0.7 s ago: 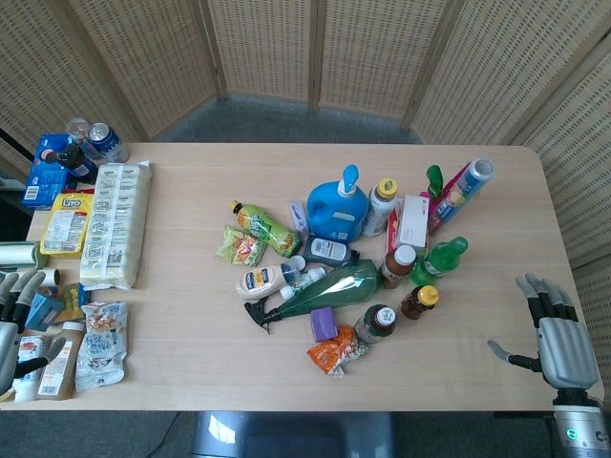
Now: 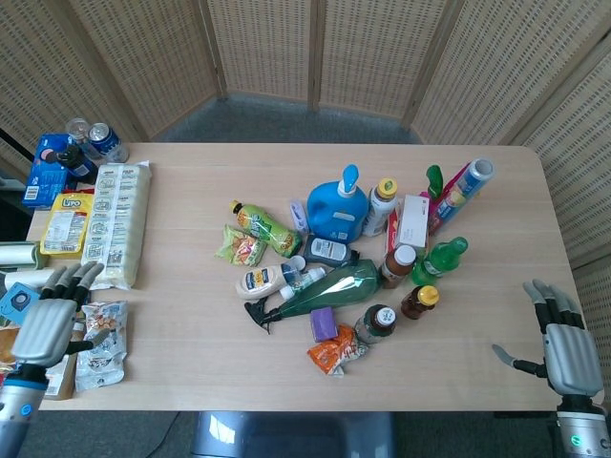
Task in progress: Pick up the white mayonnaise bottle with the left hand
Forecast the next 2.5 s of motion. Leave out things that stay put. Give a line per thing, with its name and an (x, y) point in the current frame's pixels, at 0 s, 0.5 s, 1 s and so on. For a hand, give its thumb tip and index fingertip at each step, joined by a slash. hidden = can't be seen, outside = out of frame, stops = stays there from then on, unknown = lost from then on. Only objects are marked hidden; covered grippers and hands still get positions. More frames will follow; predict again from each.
white mayonnaise bottle: (266, 281) (266, 281) (267, 281) (268, 278) (257, 261) (225, 239)
left robot hand: (108, 330)/(101, 264) (196, 311)/(202, 253) (240, 306)/(244, 255) (259, 302)/(257, 259) (246, 286)/(246, 242) (217, 270)/(221, 222)
right robot hand: (494, 345)/(526, 282) (508, 354)/(544, 294) (518, 357)/(557, 298) (522, 357)/(562, 299) (521, 356)/(561, 298) (516, 355)/(554, 296)

